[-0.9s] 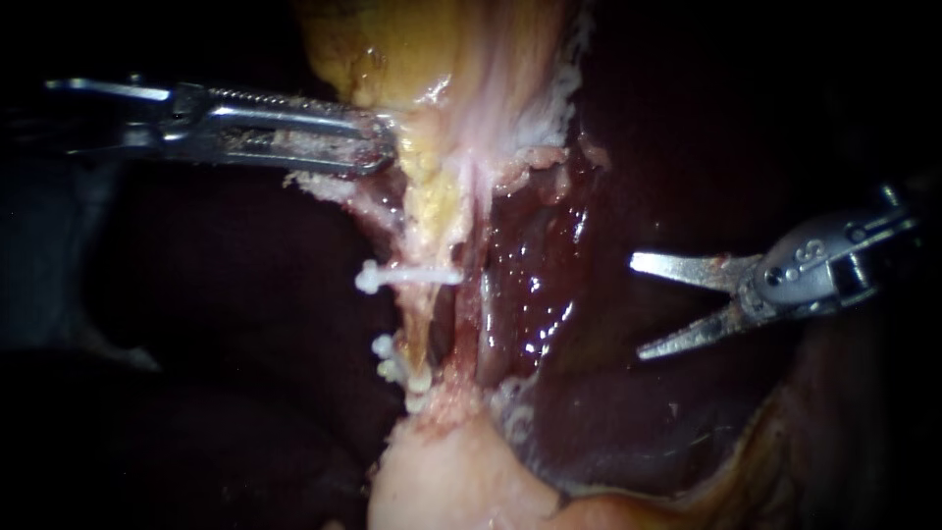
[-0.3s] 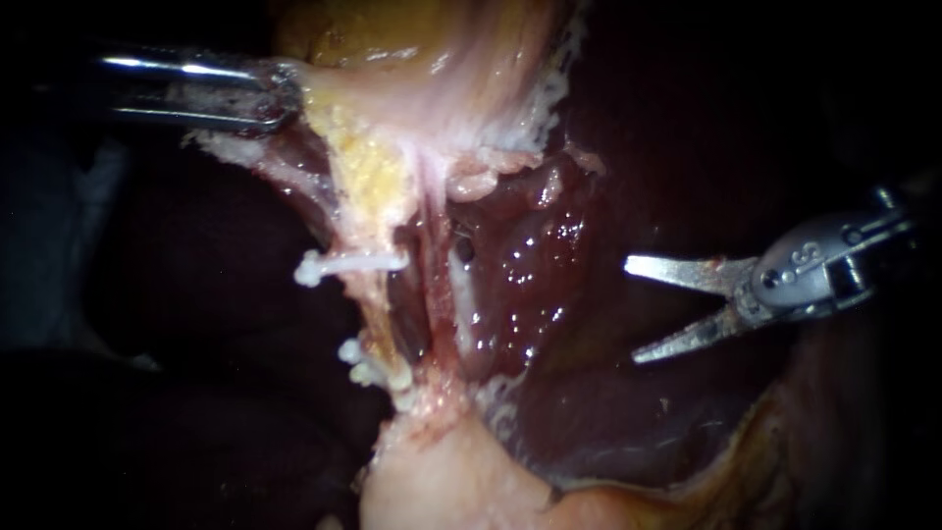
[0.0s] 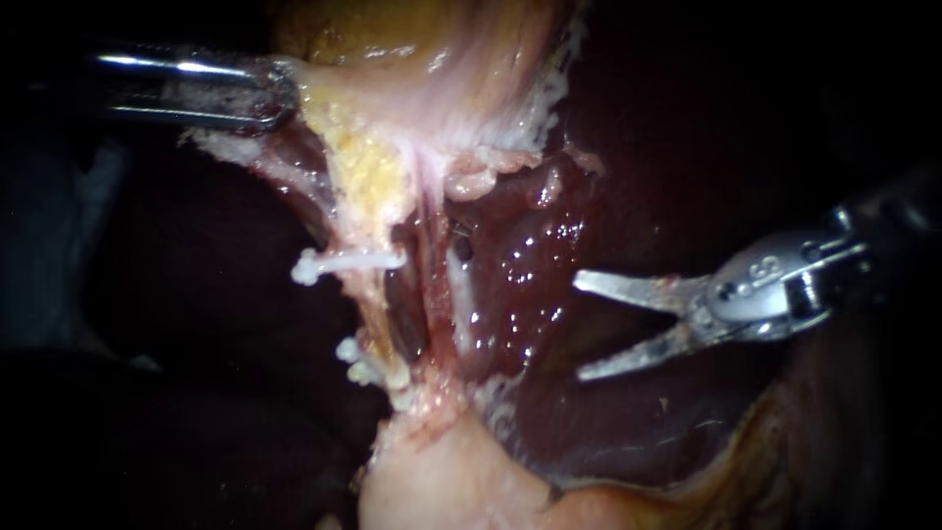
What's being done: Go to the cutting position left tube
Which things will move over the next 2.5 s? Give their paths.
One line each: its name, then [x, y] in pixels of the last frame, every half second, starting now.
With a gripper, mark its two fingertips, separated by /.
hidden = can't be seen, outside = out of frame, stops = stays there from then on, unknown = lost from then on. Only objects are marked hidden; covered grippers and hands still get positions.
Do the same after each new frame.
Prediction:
right gripper: [574, 280]/[577, 374] [439, 312]/[437, 403] [408, 287]/[402, 368] [354, 293]/[349, 371] [299, 298]/[294, 375] [265, 302]/[259, 380]

